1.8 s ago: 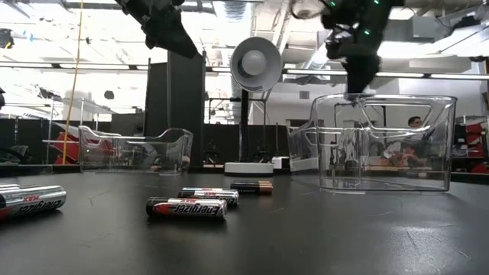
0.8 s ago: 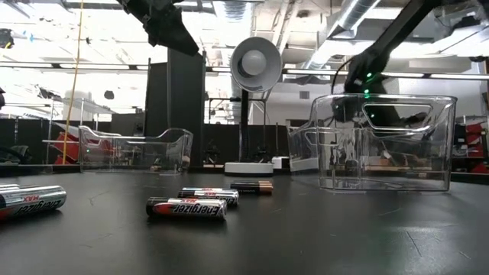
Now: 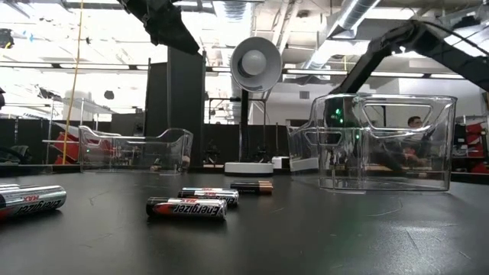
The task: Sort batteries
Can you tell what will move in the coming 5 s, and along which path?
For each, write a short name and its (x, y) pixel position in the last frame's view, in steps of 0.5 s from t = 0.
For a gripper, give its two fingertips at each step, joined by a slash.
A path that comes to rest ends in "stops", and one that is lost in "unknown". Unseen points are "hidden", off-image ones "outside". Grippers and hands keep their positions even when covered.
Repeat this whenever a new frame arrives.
black and copper battery: (416, 175) (416, 175) (416, 175) (416, 175) (414, 175) (407, 170) (390, 145) (369, 113) (337, 68) (289, 19) (258, 5)
left gripper: (195, 54)/(199, 48) (195, 54)/(199, 48) (195, 54)/(199, 48) (195, 54)/(199, 48) (195, 54)/(199, 48) (195, 54)/(200, 48) (196, 53)/(201, 46) (199, 49)/(204, 41) (205, 40)/(210, 32) (217, 23)/(217, 18) (233, 11)/(225, 10)
right gripper: (409, 171)/(395, 170) (415, 176)/(402, 174) (414, 176)/(405, 175) (412, 176)/(408, 175) (411, 176)/(407, 175) (405, 171)/(401, 170) (389, 146)/(386, 145) (369, 112)/(366, 111) (336, 63)/(335, 64) (307, 19)/(310, 21) outside

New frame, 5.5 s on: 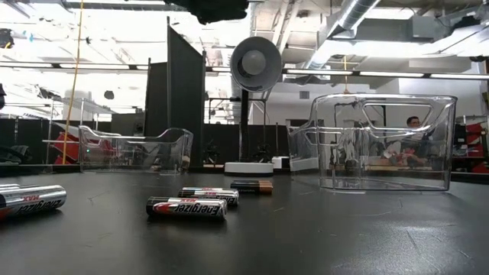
black and copper battery: hidden hidden hidden hidden (184, 52) (175, 106) (175, 134) (175, 144) (175, 154) (175, 164) (175, 168)
left gripper: (245, 15)/(236, 11) (248, 4)/(240, 4) (247, 3)/(243, 3) (232, 15)/(229, 14) (184, 55)/(182, 53) (176, 109)/(173, 108) (177, 135)/(172, 134) (181, 132)/(174, 131) (187, 108)/(182, 105) (193, 84)/(190, 80) (179, 74)/(177, 70)

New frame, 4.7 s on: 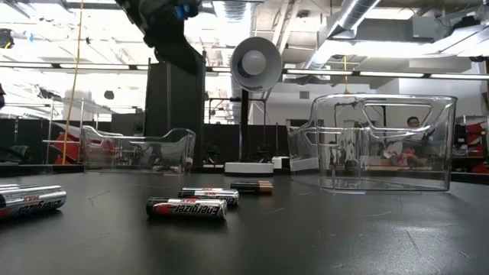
black and copper battery: (252, 185) (252, 185) (252, 185) (252, 185) (252, 185) (252, 185) (251, 185) (248, 185) (245, 186) (225, 153) (201, 115)
black and copper battery: (251, 188) (251, 188) (251, 188) (251, 188) (251, 188) (251, 188) (247, 189) (236, 193) (225, 197) stops
silver Energizer battery: (208, 199) (208, 199) (208, 199) (208, 199) (208, 199) (208, 199) (206, 199) (202, 201) (199, 202) stops
silver Energizer battery: (210, 195) (210, 195) (210, 195) (210, 195) (210, 195) (210, 195) (208, 195) (204, 196) (200, 198) stops
left gripper: (196, 74)/(193, 70) (168, 73)/(167, 69) (140, 73)/(140, 68) (112, 72)/(114, 67) (135, 67)/(138, 63) (159, 62)/(162, 58) (173, 59)/(176, 56) (172, 61)/(176, 57) (172, 62)/(176, 59) (172, 77)/(175, 73) (173, 92)/(176, 87)
right gripper: outside outside outside (212, 90)/(205, 77) (226, 120)/(220, 110) (240, 151)/(236, 143) (249, 172)/(246, 166) (250, 179)/(247, 175) (252, 186)/(249, 183) (232, 157)/(229, 153) (209, 121)/(205, 116)

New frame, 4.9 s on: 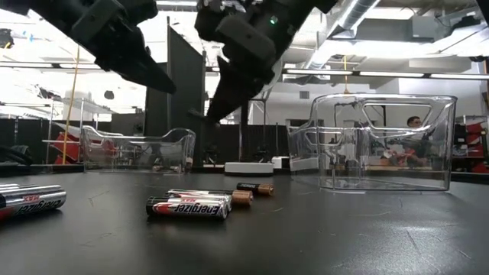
black and copper battery: (203, 118) (191, 98) (187, 93) (183, 92) (183, 90) (179, 77) (141, 84) (121, 117) (115, 135) (110, 147) (105, 158)
left gripper: (172, 93)/(175, 88) (177, 90)/(180, 85) (180, 95)/(182, 89) (184, 96)/(185, 90) (184, 93)/(186, 89) (180, 80)/(181, 76) (141, 86)/(143, 82) (121, 120)/(124, 117) (113, 136)/(118, 135) (124, 121)/(130, 118) (138, 101)/(144, 97)
right gripper: (211, 124)/(207, 119) (196, 105)/(193, 101) (188, 99)/(185, 94) (186, 95)/(183, 91) (188, 96)/(184, 90) (195, 100)/(190, 94) (190, 94)/(185, 89) (184, 88)/(179, 83) (183, 87)/(177, 82) (202, 106)/(198, 100) (225, 127)/(222, 121)

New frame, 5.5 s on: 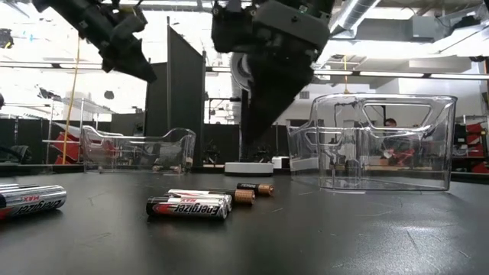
black and copper battery: (255, 189) (255, 189) (255, 189) (233, 168) (199, 131) (176, 96) (169, 91) stops
left gripper: (151, 82)/(157, 78) (155, 74)/(159, 69) (157, 69)/(161, 64) (160, 81)/(164, 76) (164, 97)/(168, 93) (166, 91)/(171, 87) (163, 96)/(168, 89) (161, 96)/(167, 88) (161, 94)/(167, 85) stops
right gripper: (247, 147)/(244, 141) (259, 188)/(256, 180) (257, 194)/(255, 188) (235, 173)/(232, 168) (200, 138)/(197, 133) (178, 103)/(174, 98) (169, 97)/(166, 91) (169, 95)/(166, 90) stops

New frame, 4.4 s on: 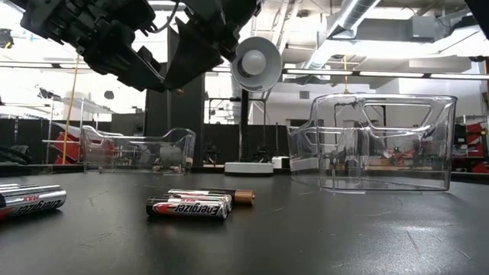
black and copper battery: (168, 86) (170, 89) (170, 88) (174, 85) (175, 86) (172, 90) (148, 92) (115, 120) (105, 137) (104, 145) (105, 168)
left gripper: (161, 92)/(167, 83) (164, 93)/(170, 86) (165, 92)/(170, 86) (170, 89)/(172, 83) (172, 90)/(175, 85) (168, 96)/(172, 91) (146, 97)/(150, 92) (114, 122)/(118, 119) (103, 137)/(108, 135) (100, 134)/(109, 134) (111, 123)/(119, 121)
right gripper: (168, 91)/(164, 86) (171, 93)/(167, 88) (171, 92)/(167, 87) (176, 98)/(167, 91) (185, 92)/(173, 86) (201, 76)/(191, 71) (217, 89)/(211, 85) (218, 101)/(213, 97) stops

